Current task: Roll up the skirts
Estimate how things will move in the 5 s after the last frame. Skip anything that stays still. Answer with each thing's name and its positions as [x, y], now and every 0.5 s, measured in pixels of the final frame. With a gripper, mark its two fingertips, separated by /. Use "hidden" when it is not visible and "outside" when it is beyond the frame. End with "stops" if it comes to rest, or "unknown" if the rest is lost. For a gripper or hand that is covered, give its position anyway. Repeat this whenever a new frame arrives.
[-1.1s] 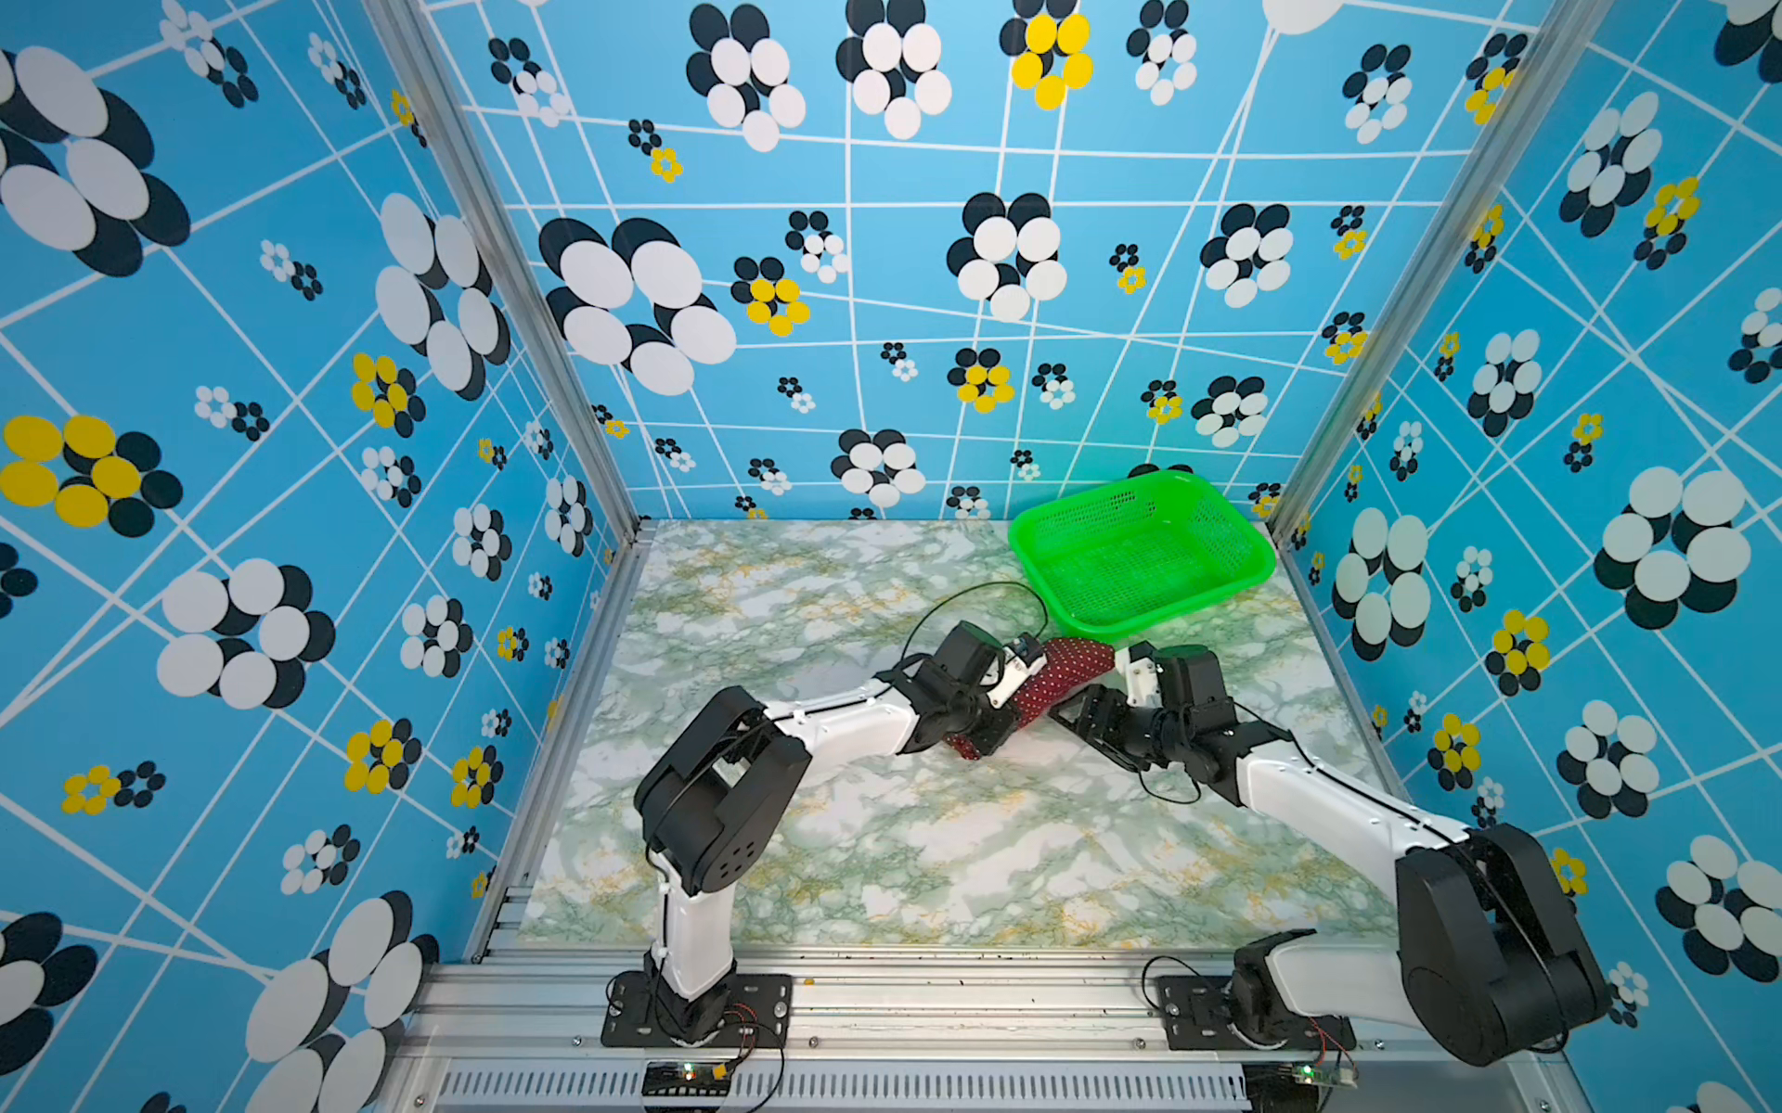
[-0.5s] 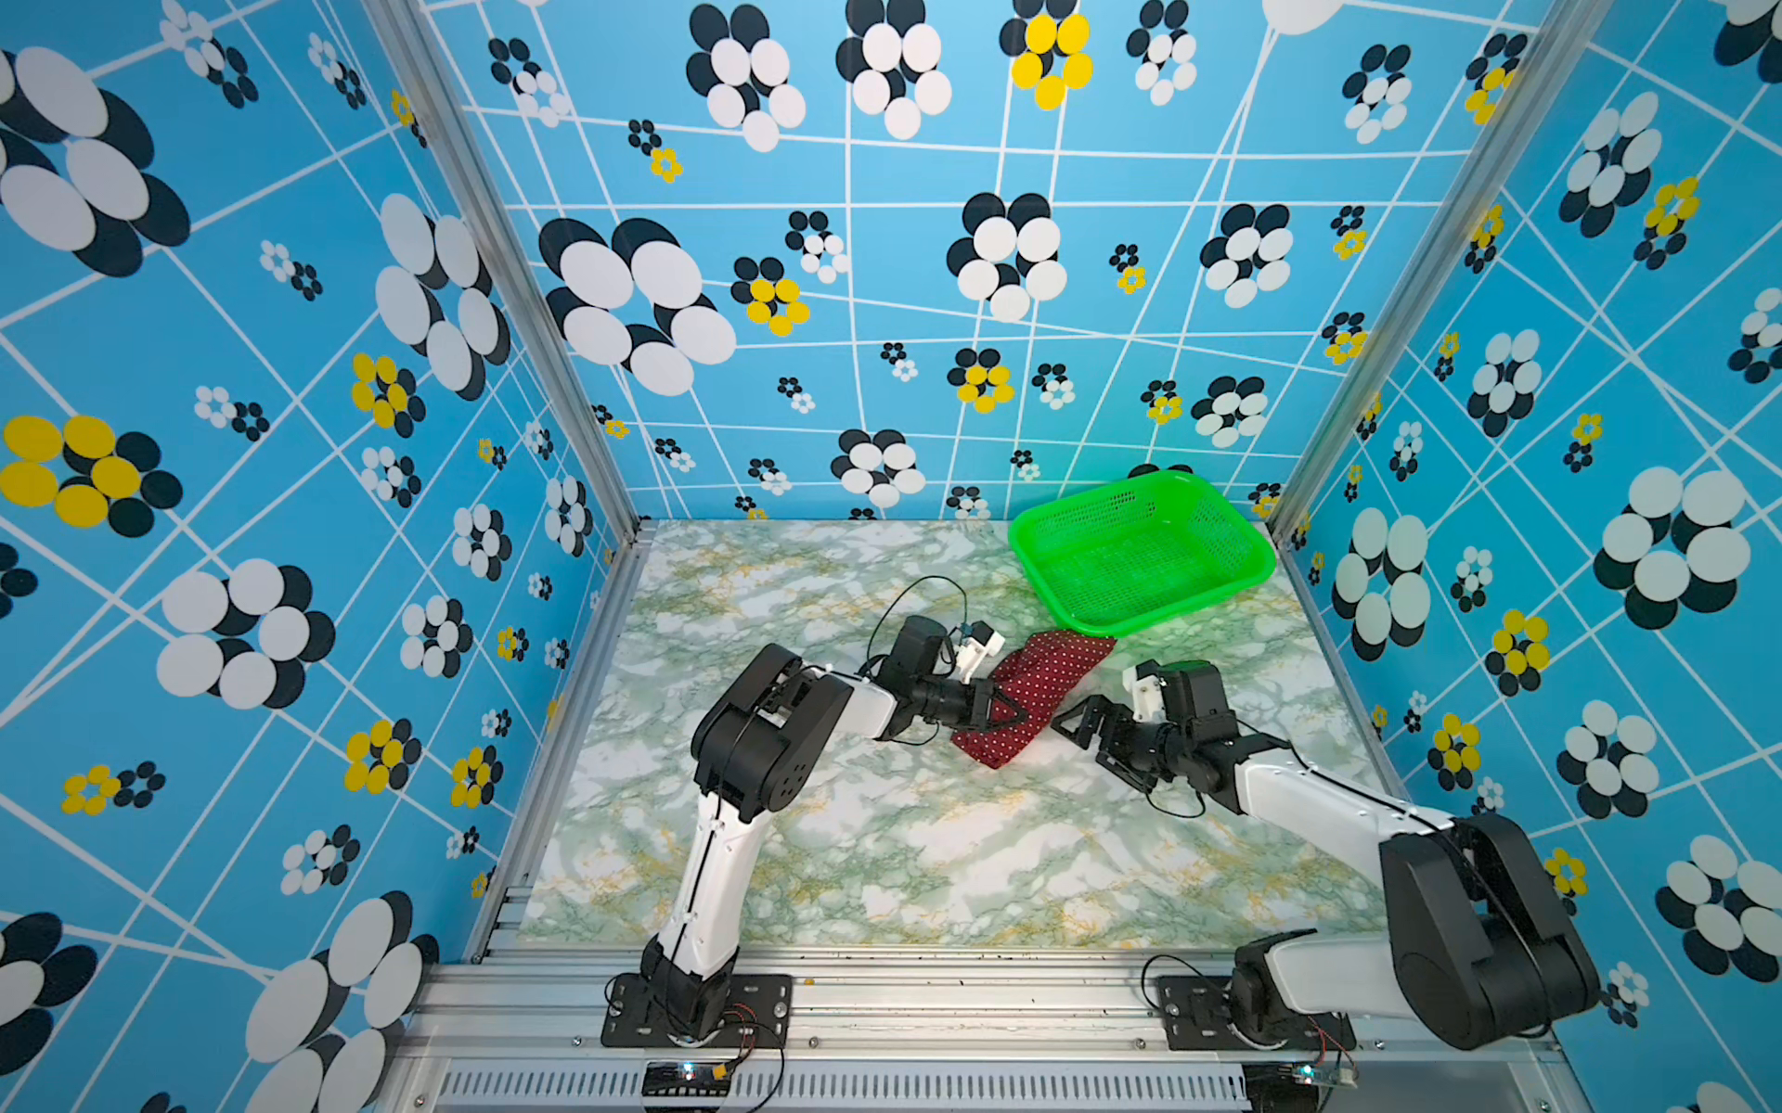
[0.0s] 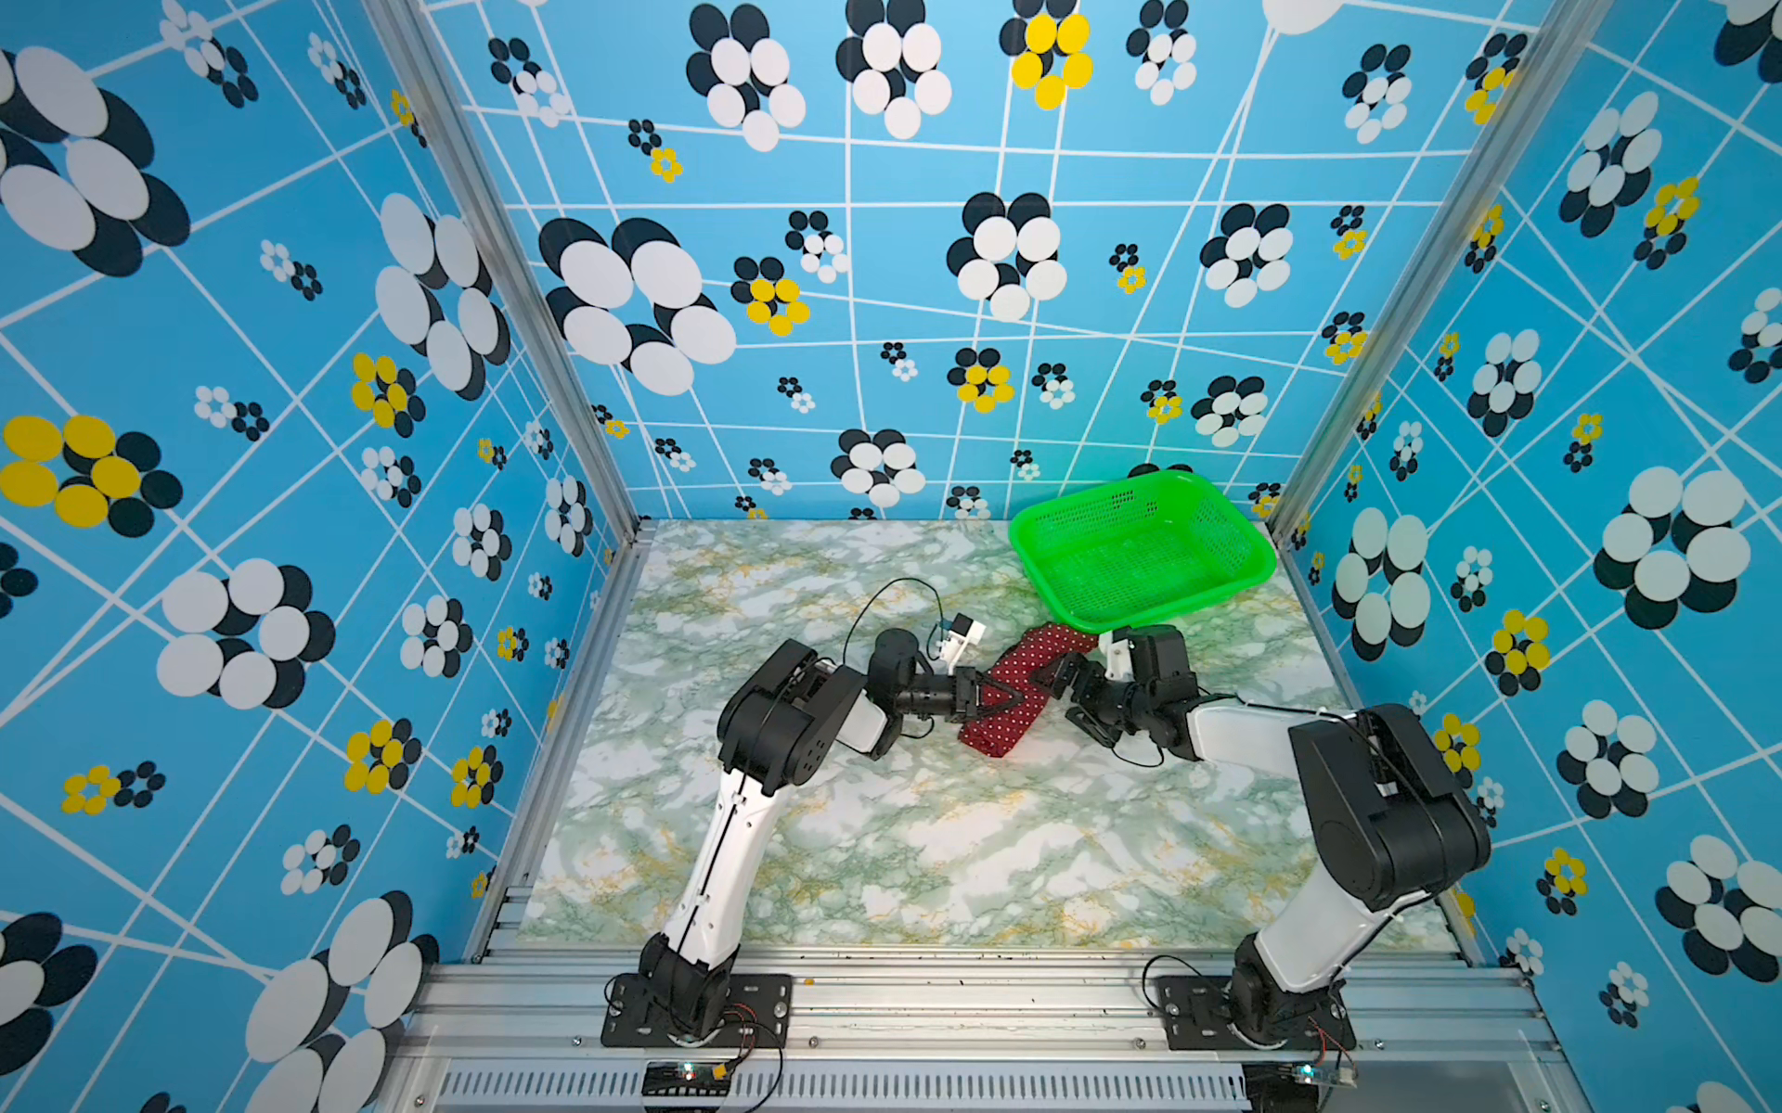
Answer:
red polka-dot skirt: [1022, 687] [1011, 682] [998, 666] [1003, 588] [1060, 497] [1105, 521] [1101, 539] [1122, 559] [1140, 567] stops
robot's left gripper: [1020, 699]/[1022, 698] [1016, 699]/[1018, 698] [999, 713]/[1009, 707] [962, 661]/[996, 685] [886, 670]/[944, 699] [885, 685]/[944, 712] [883, 691]/[942, 717] [882, 690]/[940, 717] [876, 688]/[936, 715] [892, 685]/[952, 713] [990, 654]/[1033, 708]
robot's right gripper: [1031, 677]/[1066, 713] [999, 643]/[1017, 674] [993, 665]/[997, 673] [995, 560]/[1000, 567] [1071, 448]/[1074, 456] [1119, 498]/[1120, 507] [1111, 481]/[1122, 526] [1131, 492]/[1157, 542] [1136, 500]/[1173, 547] [1123, 528]/[1171, 561] [1114, 508]/[1164, 537]

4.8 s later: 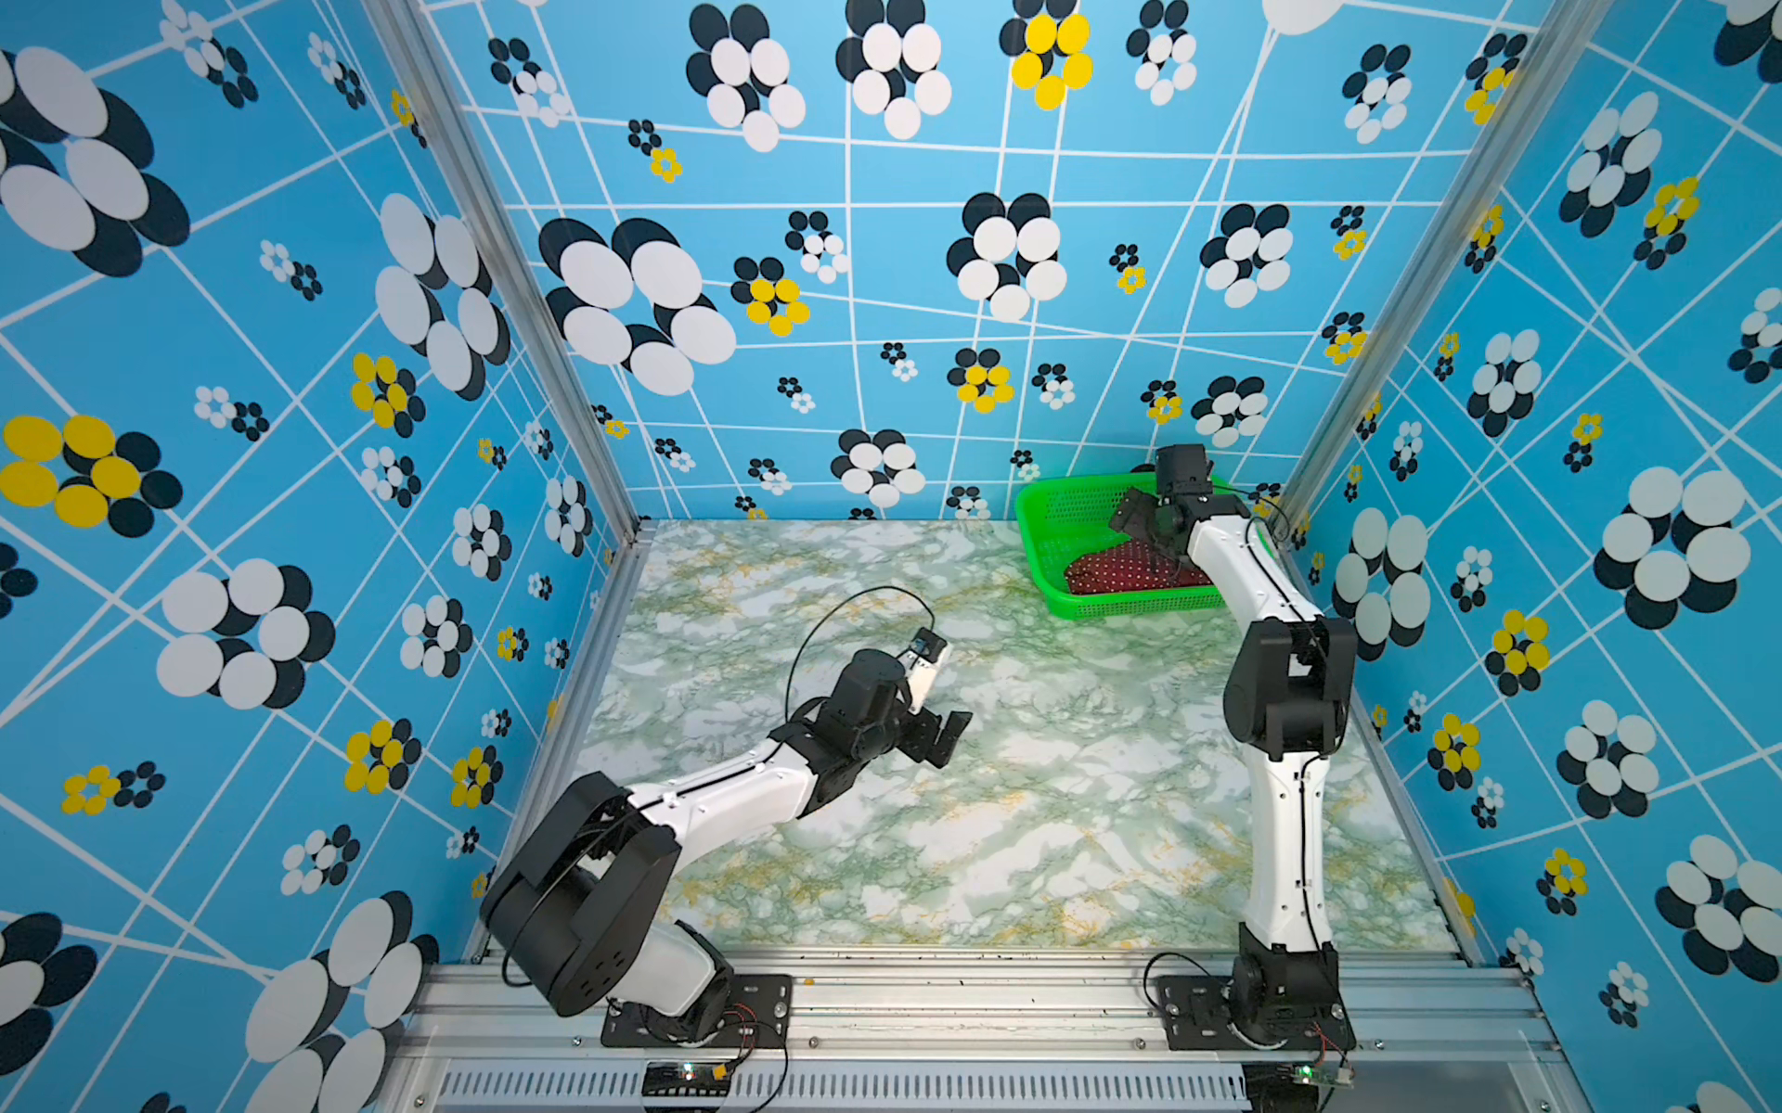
red polka-dot skirt: [1142, 565] [1144, 565] [1144, 572] [1144, 601] [1146, 617] [1147, 620] [1147, 619] [1145, 611] stops
green plastic basket: [1144, 543] [1144, 543] [1142, 558] [1146, 579] stops
robot's left gripper: [915, 679]/[970, 717] [1067, 567]/[1101, 622] [1141, 588]/[1165, 649] [1119, 608]/[1135, 648] [1120, 607]/[1138, 656] [1147, 612]/[1156, 640] [1152, 622]/[1153, 624] [1129, 600]/[1129, 601] [1073, 577]/[1109, 637] [803, 608]/[867, 626] [724, 664]/[790, 672]
robot's right gripper: [1126, 517]/[1178, 545] [1099, 527]/[1146, 558] [1098, 549]/[1136, 588] [1105, 561]/[1140, 604] [1111, 567]/[1143, 613] [1114, 554]/[1143, 601] [1114, 555]/[1142, 602] [1136, 563]/[1170, 609] [1169, 566]/[1217, 605] [1192, 670]/[1260, 693] [1173, 673]/[1240, 685]

